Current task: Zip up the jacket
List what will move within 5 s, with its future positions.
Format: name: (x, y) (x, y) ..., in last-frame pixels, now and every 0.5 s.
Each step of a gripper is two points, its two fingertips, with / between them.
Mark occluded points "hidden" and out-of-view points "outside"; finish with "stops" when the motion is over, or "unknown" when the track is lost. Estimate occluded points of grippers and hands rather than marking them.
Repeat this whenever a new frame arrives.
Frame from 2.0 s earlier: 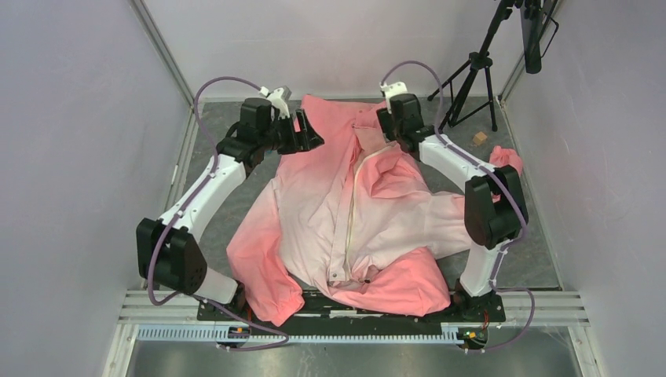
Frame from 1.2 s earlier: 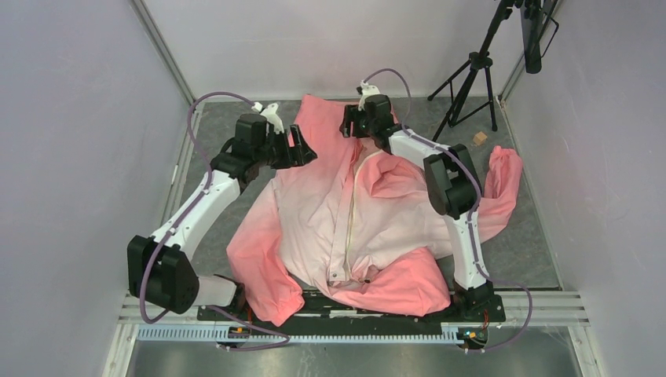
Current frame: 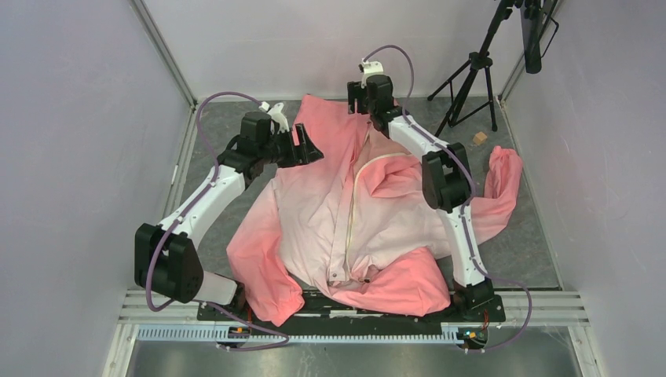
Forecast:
robot's left gripper: (305, 158)/(322, 155) (306, 159)/(323, 156) (307, 159)/(324, 156) (311, 134)/(324, 125) (328, 110)/(339, 99) (340, 109)/(344, 106) (332, 104)/(332, 104) (341, 109)/(341, 109) (341, 110)/(341, 110) (335, 115)/(335, 115) (320, 102)/(334, 105)
robot's right gripper: (351, 101)/(371, 98) (354, 118)/(374, 116) (356, 114)/(361, 113) (351, 111)/(351, 111) (344, 114)/(344, 114) (344, 117)/(344, 117) (359, 111)/(373, 104) (343, 125)/(351, 119) (340, 118)/(344, 112) (345, 120)/(345, 120) (346, 117)/(346, 117)

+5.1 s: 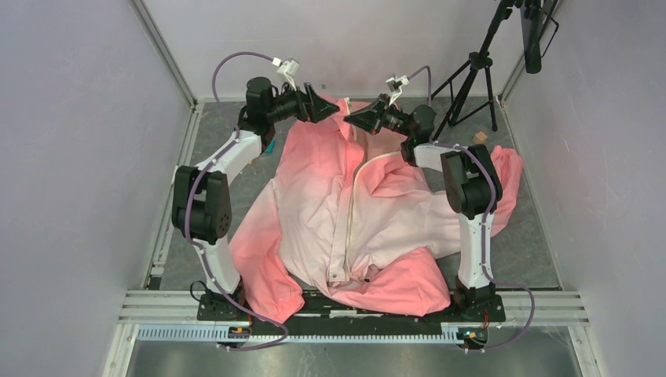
robot's left gripper: (325, 104)/(338, 107) (339, 109)/(343, 109) (342, 105)/(343, 105) (339, 112)/(339, 112) (339, 114)/(339, 114) (341, 114)/(341, 114) (341, 115)/(341, 115) (341, 114)/(341, 114) (343, 117)/(343, 117) (342, 121)/(342, 121) (342, 128)/(342, 128)
robot's right gripper: (346, 117)/(346, 117) (346, 118)/(346, 118) (344, 118)/(344, 118) (370, 118)/(382, 114) (418, 152)/(430, 158) (421, 153)/(427, 159) (421, 146)/(423, 148) (415, 132)/(415, 132) (383, 112)/(383, 112) (368, 121)/(368, 121) (363, 126)/(363, 126)

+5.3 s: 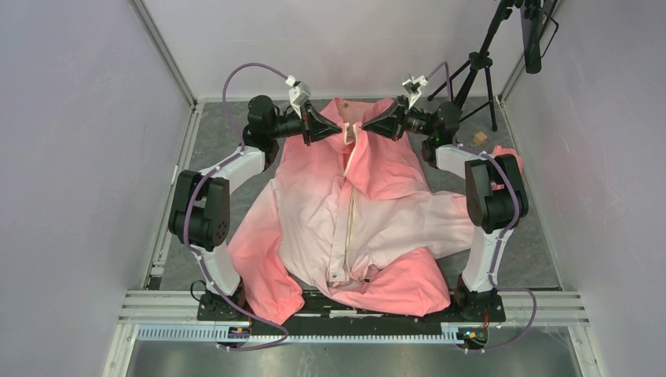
robot's left gripper: (341, 129)/(341, 129) (342, 126)/(342, 126) (342, 127)/(342, 127) (342, 127)/(342, 127) (340, 127)/(340, 127) (340, 126)/(340, 126) (341, 126)/(341, 126) (341, 130)/(341, 130) (343, 132)/(343, 132) (341, 125)/(342, 126) (325, 123)/(336, 129)

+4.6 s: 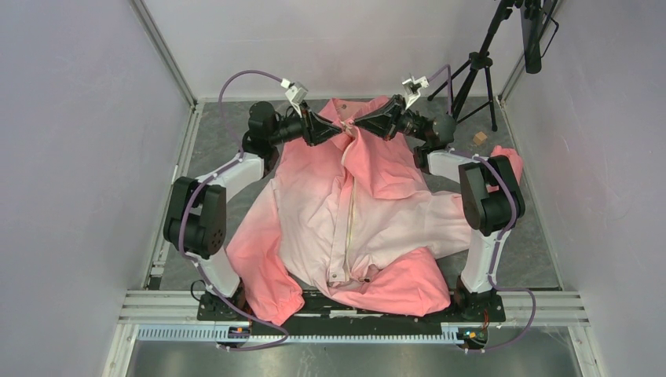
robot's left gripper: (338, 125)/(341, 129) (319, 115)/(334, 122) (346, 104)/(353, 116) (347, 115)/(350, 124) (346, 117)/(349, 123) (349, 122)/(350, 124) (343, 118)/(343, 118) (341, 115)/(341, 115) stops
robot's right gripper: (354, 121)/(354, 121) (354, 121)/(354, 121) (354, 121)/(354, 121) (353, 122)/(353, 122) (353, 122)/(353, 122) (353, 123)/(353, 123) (360, 118)/(364, 114) (338, 136)/(344, 132) (336, 136)/(342, 133) (336, 128)/(339, 126) (338, 124)/(338, 124)

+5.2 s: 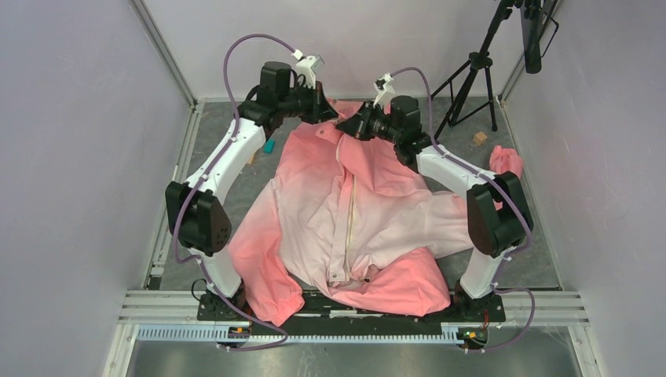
robot's left gripper: (336, 114)/(336, 114) (332, 108)/(333, 109) (323, 118)/(343, 123) (337, 117)/(337, 117) (332, 96)/(332, 96) (334, 82)/(334, 82) (335, 75)/(335, 75) (334, 77)/(334, 77) (326, 84)/(331, 87) (298, 85)/(325, 89) (218, 118)/(246, 151)
robot's right gripper: (340, 125)/(340, 125) (340, 135)/(340, 135) (340, 136)/(340, 136) (340, 134)/(340, 134) (344, 145)/(344, 145) (345, 185)/(345, 185) (349, 232)/(349, 232) (354, 282)/(354, 282) (357, 289)/(364, 294) (364, 233)/(390, 218) (428, 157)/(469, 141)

